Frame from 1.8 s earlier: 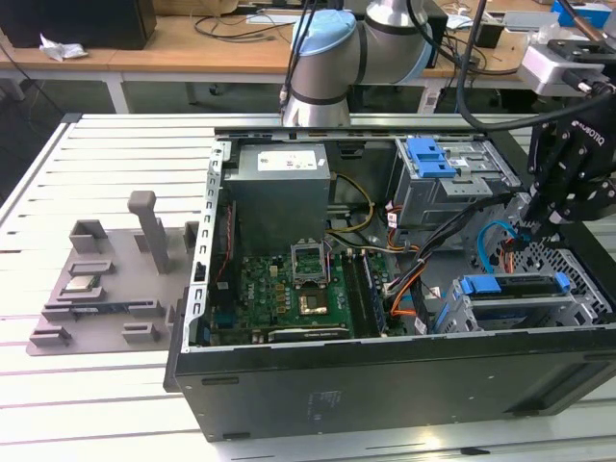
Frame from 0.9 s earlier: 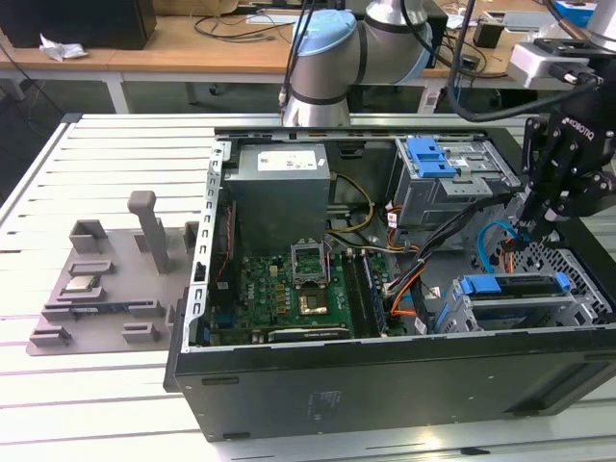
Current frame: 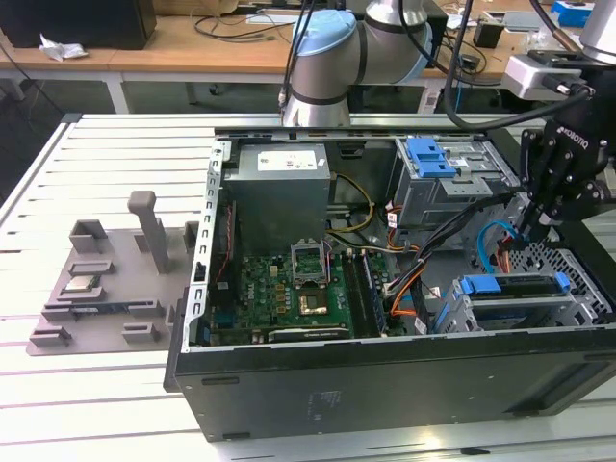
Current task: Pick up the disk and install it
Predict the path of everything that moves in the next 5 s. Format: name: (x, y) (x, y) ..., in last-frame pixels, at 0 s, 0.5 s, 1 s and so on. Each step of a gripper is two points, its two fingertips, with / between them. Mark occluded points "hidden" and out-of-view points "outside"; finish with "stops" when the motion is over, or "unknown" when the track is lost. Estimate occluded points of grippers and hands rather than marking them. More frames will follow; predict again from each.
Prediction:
power cable with black connector: (507, 252) (507, 252) (508, 252) (515, 257) (519, 260) stops
black Robotiq gripper: (515, 241)/(522, 247) (517, 242)/(522, 248) (521, 245)/(525, 251) (527, 261)/(531, 267) (530, 271)/(534, 277) (528, 272)/(532, 278) stops

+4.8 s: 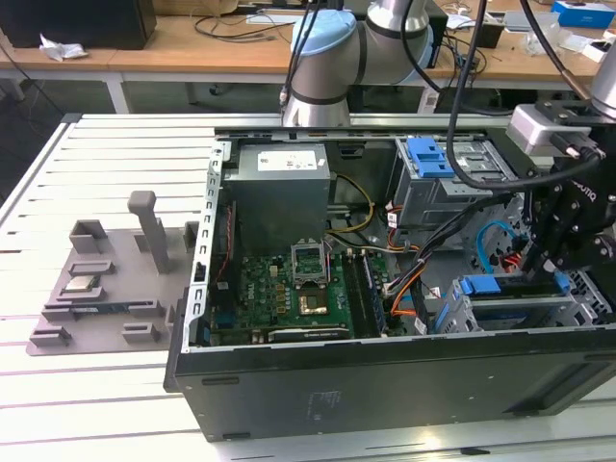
black Robotiq gripper: (521, 275)/(528, 284) (527, 265)/(534, 273) (534, 254)/(540, 261) (541, 244)/(546, 250) (542, 242)/(547, 247) (541, 240)/(552, 249) (536, 237)/(555, 252) (521, 233)/(539, 251) (510, 234)/(528, 252) (508, 240)/(520, 253) (510, 246)/(515, 254)

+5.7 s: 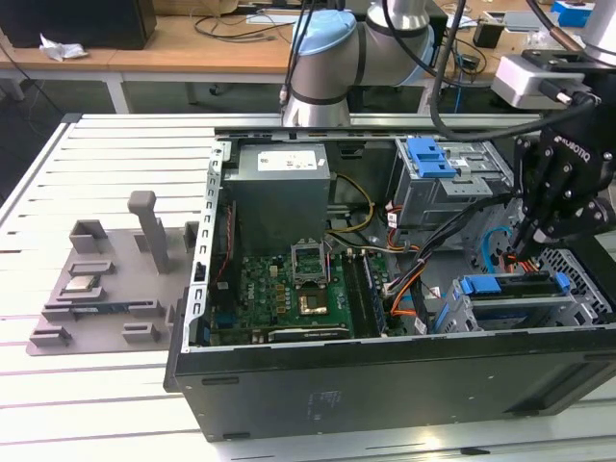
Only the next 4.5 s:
black Robotiq gripper: (512, 253)/(517, 260) (511, 260)/(516, 267) (511, 267)/(516, 273) (510, 274)/(515, 280) (511, 275)/(516, 281) (513, 276)/(517, 282) (514, 277)/(519, 283) (512, 275)/(518, 282) (510, 273)/(517, 282) (508, 271)/(517, 281)

